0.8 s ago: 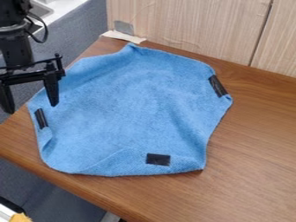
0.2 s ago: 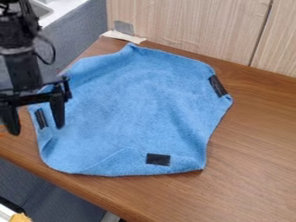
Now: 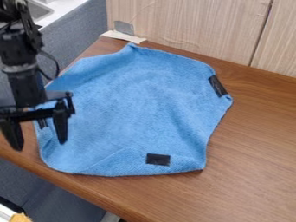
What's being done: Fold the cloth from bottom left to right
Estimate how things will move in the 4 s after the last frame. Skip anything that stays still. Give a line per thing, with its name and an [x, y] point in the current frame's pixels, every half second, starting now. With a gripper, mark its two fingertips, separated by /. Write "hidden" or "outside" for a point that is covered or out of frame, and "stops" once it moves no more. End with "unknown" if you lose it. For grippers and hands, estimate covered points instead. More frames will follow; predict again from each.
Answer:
blue cloth: [129, 113] [128, 113] [127, 114] [124, 116] [132, 113] [142, 108] [148, 105] stops
black robot gripper: [19, 150]/[63, 143] [33, 154]/[60, 150] [42, 150]/[57, 148] [46, 135]/[57, 134] [78, 116]/[87, 115] [117, 97]/[125, 96] [138, 87]/[150, 85] [131, 89]/[155, 86] [125, 91]/[160, 87]

